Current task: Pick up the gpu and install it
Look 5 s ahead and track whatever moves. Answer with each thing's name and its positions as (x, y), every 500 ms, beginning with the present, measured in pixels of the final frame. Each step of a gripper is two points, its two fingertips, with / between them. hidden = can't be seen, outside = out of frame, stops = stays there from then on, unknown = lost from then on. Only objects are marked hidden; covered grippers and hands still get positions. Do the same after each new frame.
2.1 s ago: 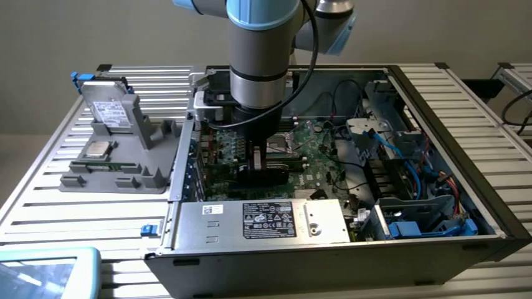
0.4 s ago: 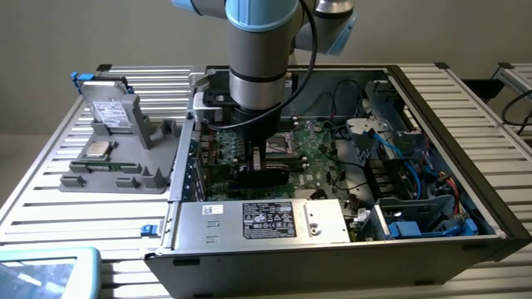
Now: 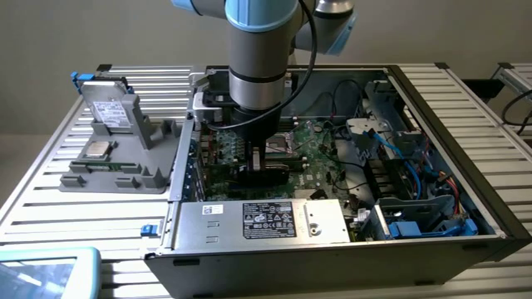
gripper: (251, 173)/(252, 180) (251, 173)/(252, 180) (251, 173)/(252, 180) (251, 173)/(252, 180) (251, 173)/(252, 180) (251, 170)/(252, 182) (251, 167)/(252, 181) (251, 160)/(252, 173) (251, 152)/(252, 165) stops

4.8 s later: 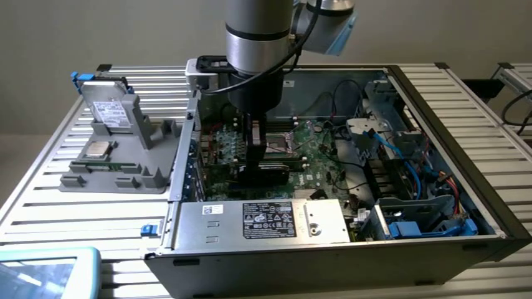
gripper: (251, 151)/(252, 164) (251, 150)/(252, 164) (251, 150)/(252, 163) (251, 153)/(251, 160) (251, 156)/(251, 157) (248, 158)/(248, 158) (246, 160)/(246, 160) (244, 160)/(244, 160) (244, 160)/(244, 160) (240, 161)/(240, 161) (239, 162)/(239, 162)

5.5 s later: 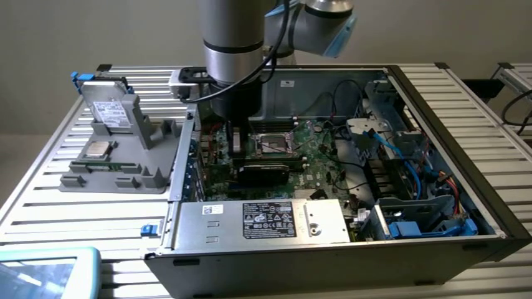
gripper: (238, 163)/(238, 163) (237, 163)/(237, 164) (237, 164)/(237, 164) (237, 161)/(237, 161) (241, 156)/(241, 156) (253, 156)/(253, 156) (259, 159)/(259, 160) (259, 162)/(259, 162) stops

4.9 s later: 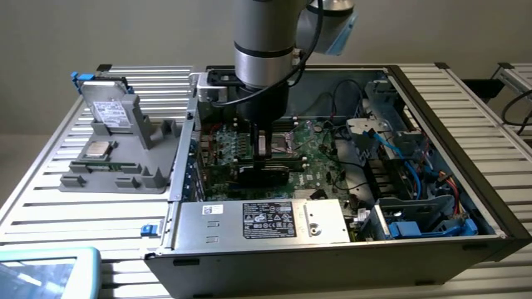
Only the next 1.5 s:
gripper: (258, 165)/(258, 166) (256, 164)/(256, 164) (254, 159)/(254, 159) (253, 152)/(253, 153)

